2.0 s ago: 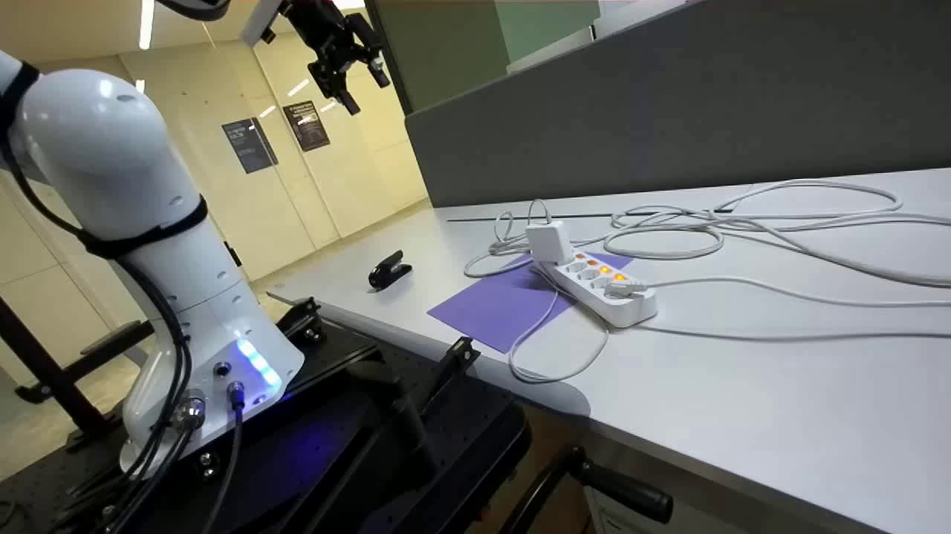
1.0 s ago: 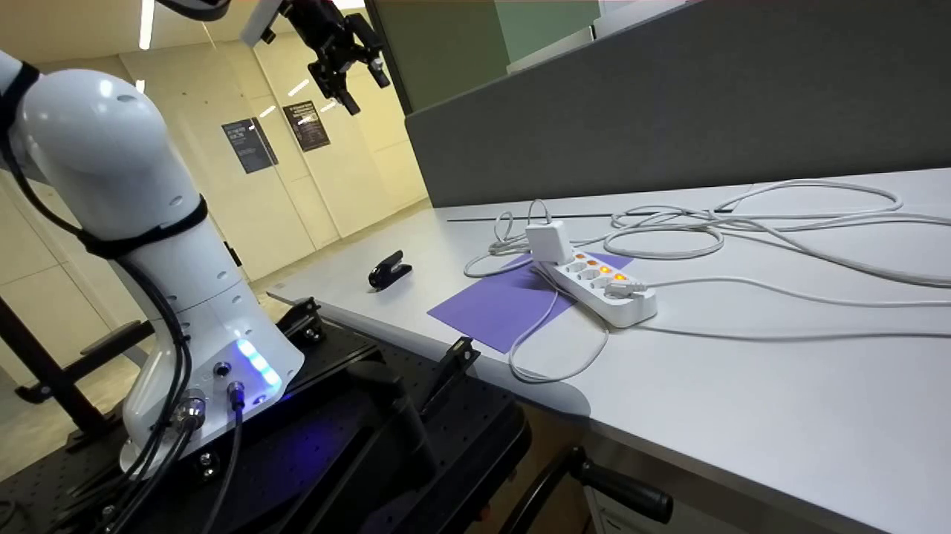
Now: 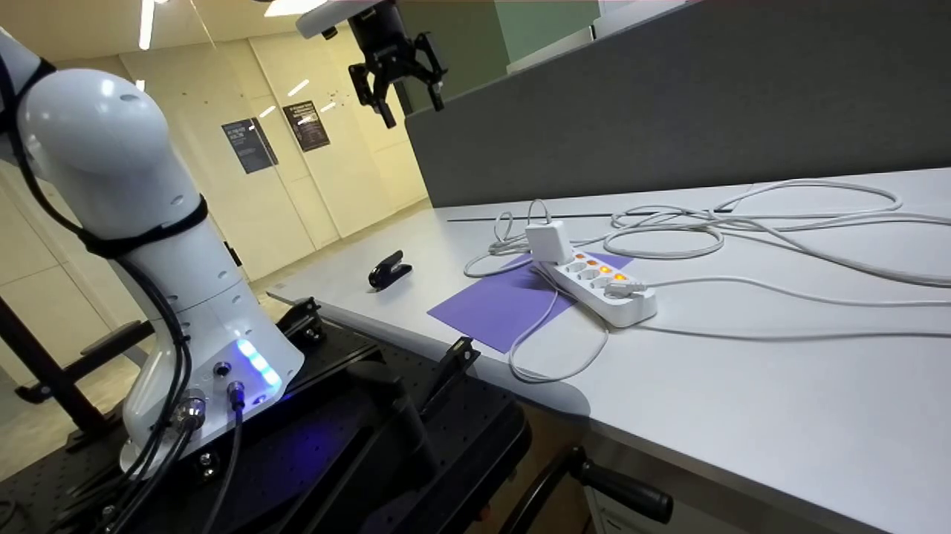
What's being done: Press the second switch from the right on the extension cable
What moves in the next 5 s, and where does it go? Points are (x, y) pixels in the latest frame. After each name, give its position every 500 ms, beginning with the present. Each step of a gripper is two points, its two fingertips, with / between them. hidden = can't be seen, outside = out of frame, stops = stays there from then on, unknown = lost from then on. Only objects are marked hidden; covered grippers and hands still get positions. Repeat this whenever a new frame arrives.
gripper: (441, 109)/(397, 125) (446, 114)/(402, 128) (494, 121)/(450, 127) (517, 134)/(497, 131) (522, 154)/(522, 154) (525, 155)/(525, 155) (554, 170)/(554, 170) (580, 199)/(580, 199) (583, 225)/(583, 225) (584, 228)/(584, 228) (595, 241)/(595, 241)

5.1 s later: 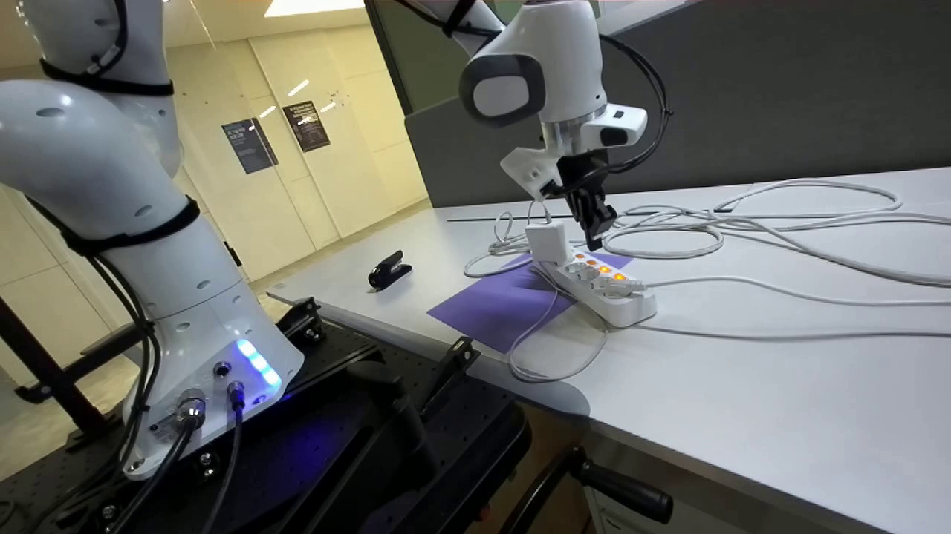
gripper: (596, 247)/(596, 246) (600, 259)/(600, 259) (606, 259)/(606, 259) (606, 259)/(606, 258) (604, 257)/(603, 257) (604, 265)/(603, 265) stops

